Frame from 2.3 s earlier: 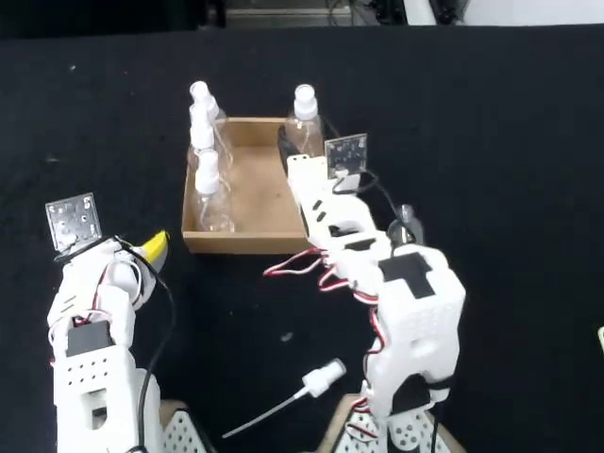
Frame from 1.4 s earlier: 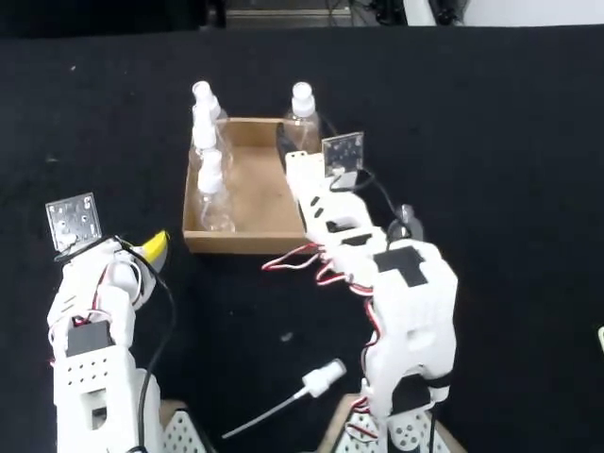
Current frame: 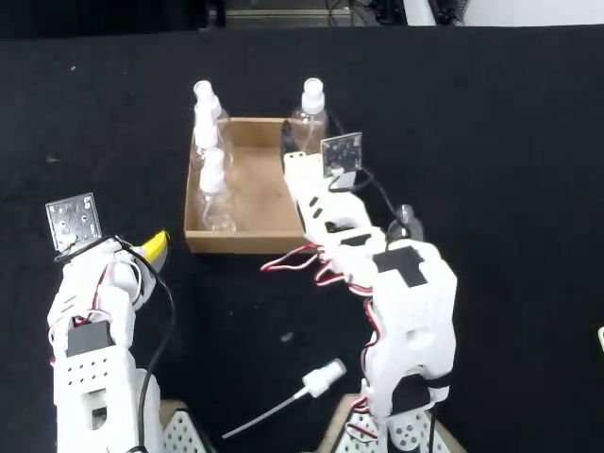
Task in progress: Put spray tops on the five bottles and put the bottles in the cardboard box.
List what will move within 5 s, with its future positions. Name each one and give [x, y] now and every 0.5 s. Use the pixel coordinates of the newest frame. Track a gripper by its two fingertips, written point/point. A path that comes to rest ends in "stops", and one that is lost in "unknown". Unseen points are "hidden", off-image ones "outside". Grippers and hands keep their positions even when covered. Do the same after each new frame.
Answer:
clear bottle with white spray top: [308, 126] [310, 127] [311, 129] [311, 130] [311, 132] [311, 133] [311, 131] [310, 132] [309, 133] [307, 136] [305, 139]
right gripper: [286, 120]/[327, 110] [287, 119]/[335, 108] [288, 120]/[336, 109] [289, 122]/[336, 110] [288, 125]/[335, 110] [288, 126]/[336, 112] [289, 124]/[336, 107] [289, 123]/[337, 107] [289, 122]/[338, 107] [288, 129]/[337, 114] [295, 146]/[343, 130]

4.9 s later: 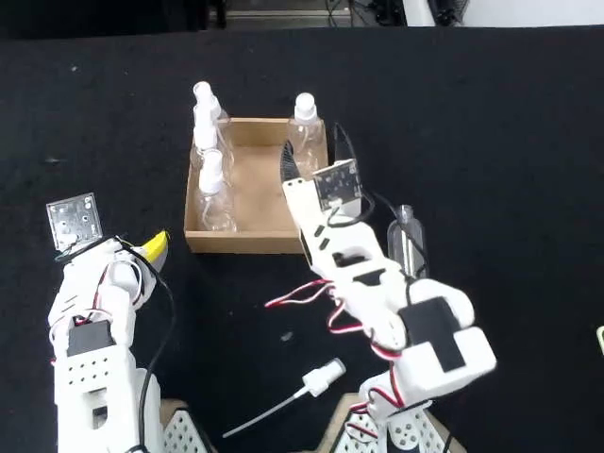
clear plastic bottle: [406, 255] [406, 255] [406, 255] [406, 255] [405, 255] [404, 255] [405, 266] [406, 277] [407, 272] [386, 238] [396, 235]
left gripper: [118, 247]/[166, 231] [119, 248]/[167, 232] [119, 249]/[167, 233] [120, 249]/[168, 234] [120, 250]/[168, 236] [121, 250]/[169, 237] [121, 250]/[169, 237] [121, 250]/[169, 237] [121, 250]/[169, 237] [112, 251]/[164, 241] [138, 273]/[196, 284]
right gripper: [288, 140]/[336, 123] [324, 169]/[373, 157] [360, 199]/[409, 191] [389, 225]/[438, 221] [387, 238]/[434, 233] [385, 251]/[429, 245] [385, 262]/[427, 253] [384, 272]/[425, 261] [386, 268]/[423, 257] [363, 225]/[405, 218] [384, 199]/[421, 202]

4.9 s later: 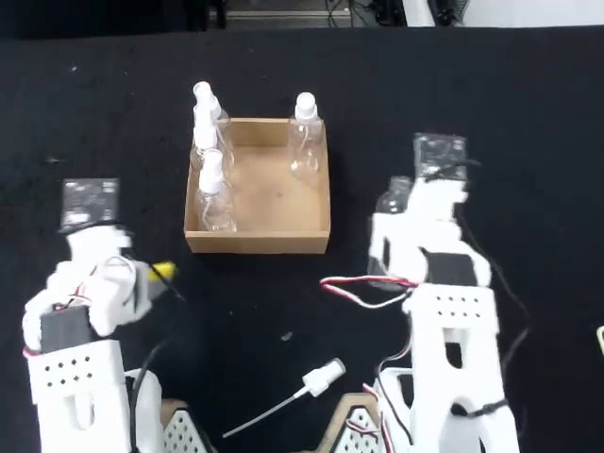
clear plastic bottle: [392, 235] [415, 233] [425, 232] [435, 232] [441, 231] [441, 231] [441, 231] [441, 231] [411, 221] [361, 203] [317, 192]
white spray top with tube: [304, 389] [304, 389] [303, 387] [302, 385] hidden [272, 359] hidden [206, 335] [179, 268] [133, 156] [117, 77]
left gripper: [115, 260]/[176, 267] [229, 323]/[280, 350] [261, 338]/[301, 364] [292, 354]/[322, 378] [302, 356]/[319, 377] [288, 354]/[298, 375] [275, 347]/[285, 368] [241, 327]/[256, 341] [184, 253]/[210, 259] [122, 145]/[162, 147] [97, 68]/[146, 65]
right gripper: [378, 200]/[416, 202] [407, 195]/[441, 202] [418, 195]/[451, 204] [430, 195]/[462, 206] [437, 194]/[468, 207] [437, 194]/[468, 207] [437, 194]/[468, 207] [437, 194]/[468, 207] [398, 191]/[435, 194] [334, 185]/[381, 174] [284, 178]/[335, 160]

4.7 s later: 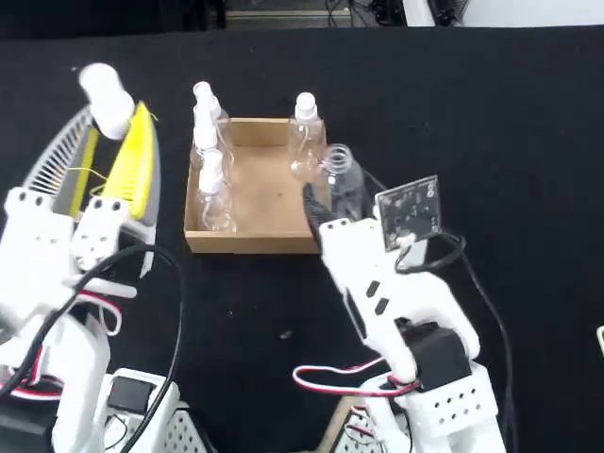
clear plastic bottle: [341, 196] [301, 190] [277, 199] [286, 195] [286, 195] [286, 195] [287, 195] [334, 185] [419, 167] [457, 180] [482, 201]
white spray top with tube: [115, 111] [118, 55] [190, 70] [261, 101] [262, 89] [269, 107] [281, 146] [334, 138] [429, 112] [472, 129] [498, 157]
left gripper: [97, 102]/[142, 102] [96, 45]/[148, 41] [170, 64]/[224, 64] [237, 92]/[292, 98] [241, 77]/[290, 83] [250, 81]/[312, 99] [264, 97]/[352, 135] [180, 106]/[276, 120] [99, 151]/[177, 132] [91, 175]/[158, 150] [99, 190]/[158, 167]
right gripper: [308, 183]/[359, 166] [269, 175]/[319, 156] [247, 188]/[293, 164] [257, 191]/[304, 163] [257, 189]/[303, 161] [257, 189]/[303, 160] [258, 189]/[304, 160] [303, 163]/[355, 151] [392, 139]/[441, 141] [434, 151]/[478, 159] [463, 171]/[503, 182]

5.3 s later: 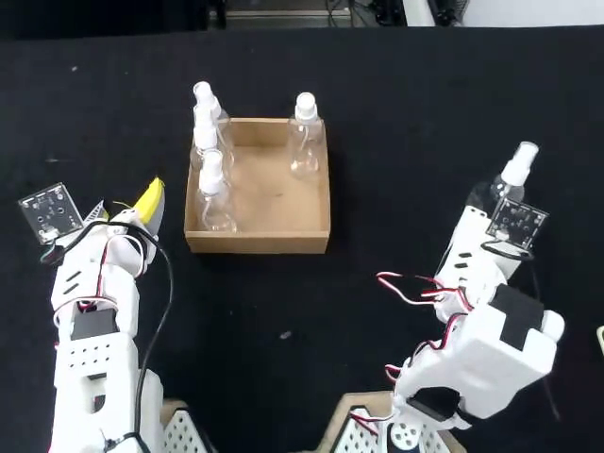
clear plastic bottle: [496, 214] [504, 217] [507, 225] [508, 227] [508, 227] [508, 227] [508, 227] [505, 225] [486, 202] [387, 195] [334, 184]
white spray top with tube: [514, 174] [522, 176] [528, 191] [529, 194] [529, 193] [529, 193] [529, 193] [526, 191] [501, 173] [394, 167] [338, 154]
right gripper: [480, 183]/[517, 196] [490, 184]/[531, 199] [496, 184]/[551, 207] [499, 183]/[557, 209] [499, 183]/[557, 208] [506, 174]/[565, 199] [502, 179]/[561, 203] [499, 181]/[542, 197] [470, 162]/[521, 172] [362, 163]/[415, 154] [307, 153]/[356, 142]

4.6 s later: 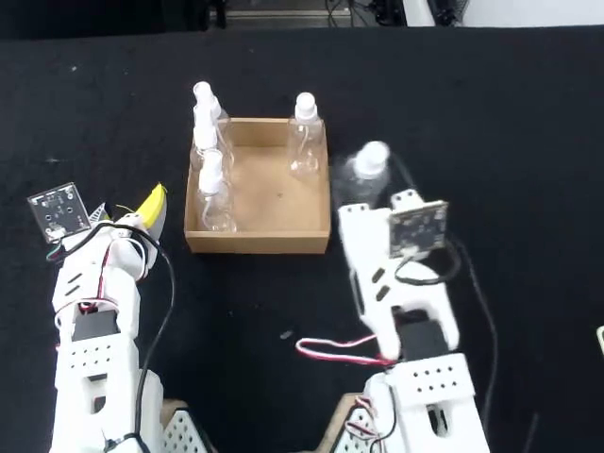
clear plastic bottle: [363, 194] [327, 181] [303, 177] [308, 179] [310, 178] [310, 180] [306, 184] [303, 188] [303, 191] stops
white spray top with tube: [369, 167] [330, 151] [305, 144] [311, 145] [312, 144] [312, 148] [309, 153] [305, 157] [305, 162] [311, 168] [311, 169]
right gripper: [337, 164]/[390, 151] [300, 150]/[347, 140] [277, 146]/[320, 137] [283, 151]/[325, 142] [285, 151]/[327, 141] [285, 151]/[327, 142] [282, 156]/[324, 147] [279, 162]/[321, 152] [279, 168]/[322, 157] [283, 174]/[327, 161] [283, 174]/[327, 161]

